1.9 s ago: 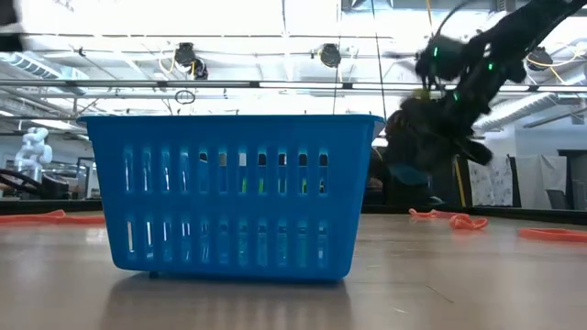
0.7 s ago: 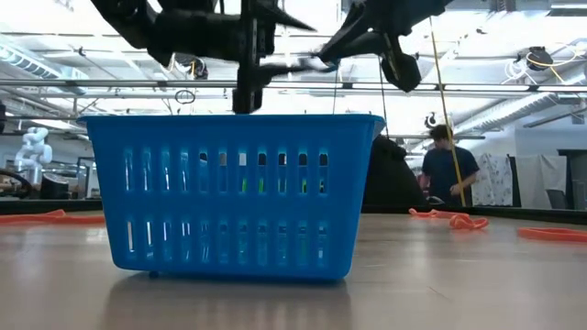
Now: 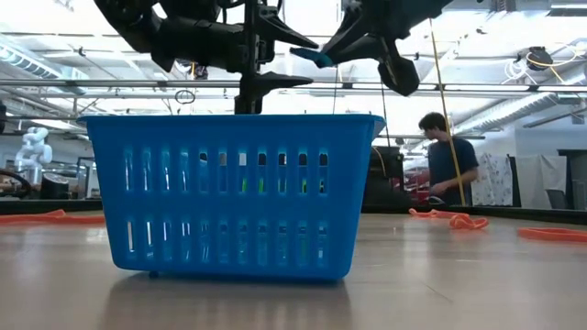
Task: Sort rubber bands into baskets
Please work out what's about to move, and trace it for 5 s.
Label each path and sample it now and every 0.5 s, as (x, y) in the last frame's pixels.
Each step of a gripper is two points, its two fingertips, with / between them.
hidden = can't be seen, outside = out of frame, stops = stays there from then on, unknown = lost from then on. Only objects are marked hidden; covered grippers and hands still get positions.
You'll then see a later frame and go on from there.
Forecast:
blue rubber band: (312, 57) (312, 65) (220, 93) (151, 112) hidden hidden hidden hidden hidden hidden hidden
robot's left gripper: (312, 79)/(317, 45) (313, 63)/(313, 61) (295, 59)/(295, 58) (50, 37)/(50, 36) outside outside outside outside outside outside outside
robot's right gripper: (318, 64)/(318, 64) (318, 68)/(318, 68) (321, 62)/(328, 80) (414, 52)/(416, 86) outside outside outside outside outside outside outside

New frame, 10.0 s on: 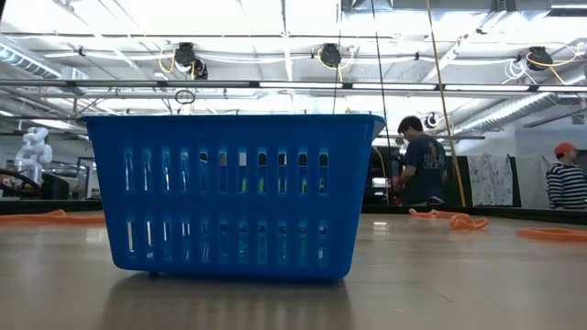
robot's right gripper: outside outside (515, 82)/(515, 98) (478, 94)/(481, 108) (490, 89)/(494, 105) (560, 49)/(561, 74) outside outside outside outside outside

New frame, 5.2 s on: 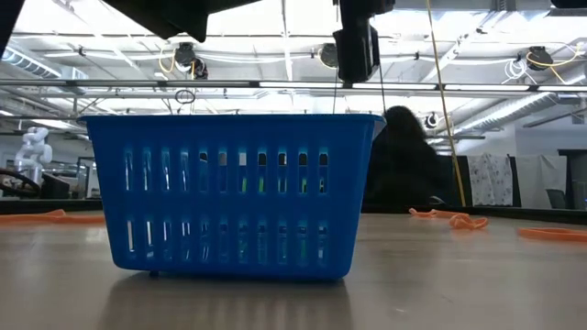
orange rubber band: hidden hidden hidden hidden hidden hidden (264, 240) (281, 241) (292, 241) stops
robot's left gripper: outside outside outside outside (318, 4)/(318, 3) (254, 102)/(255, 101) (261, 147)/(264, 133) (287, 111)/(274, 80) (275, 61)/(265, 33) (295, 13)/outside outside
robot's right gripper: outside outside outside outside outside outside/(584, 70) (502, 90)/(506, 100) outside outside outside outside

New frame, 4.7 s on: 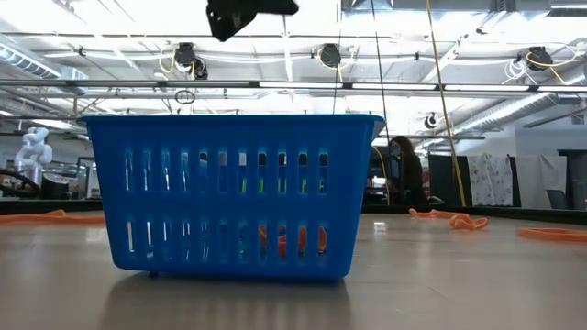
orange rubber band: hidden (553, 51) hidden hidden hidden (317, 37) (280, 121) (264, 198) (273, 239) stops
robot's left gripper: (296, 10)/outside outside outside outside outside outside (248, 127)/(248, 127) (255, 146)/(262, 134) (245, 122)/(256, 100) (160, 97)/(162, 90) (109, 182)/(112, 180)
robot's right gripper: outside (553, 38)/(553, 38) outside outside outside outside/(393, 29) (398, 28)/(404, 63) (398, 50)/(402, 78) (400, 48)/(405, 78) (396, 28)/(405, 65) outside/(395, 42)

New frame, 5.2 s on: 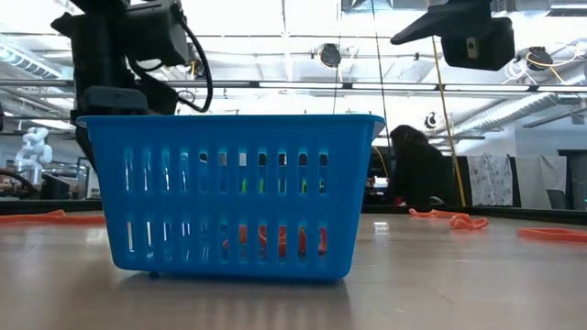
orange rubber band: (103, 220) (103, 220) (108, 219) hidden (259, 80) (288, 105) (256, 193) (253, 242) stops
robot's left gripper: (112, 189)/(114, 188) (118, 218)/(119, 221) (116, 229)/(116, 229) (199, 145)/(199, 145) (282, 58)/(282, 58) (323, 78)/(323, 78) (281, 141)/(286, 123) (281, 92)/(290, 60) (234, 106)/(241, 97) (182, 169)/(189, 168) (182, 206)/(188, 205)
robot's right gripper: outside/(395, 41) outside/(397, 33) outside/(405, 14) outside/(404, 14) outside/(382, 21) outside outside outside (370, 25)/(370, 32) (330, 47)/(335, 54) (315, 53)/(321, 60)

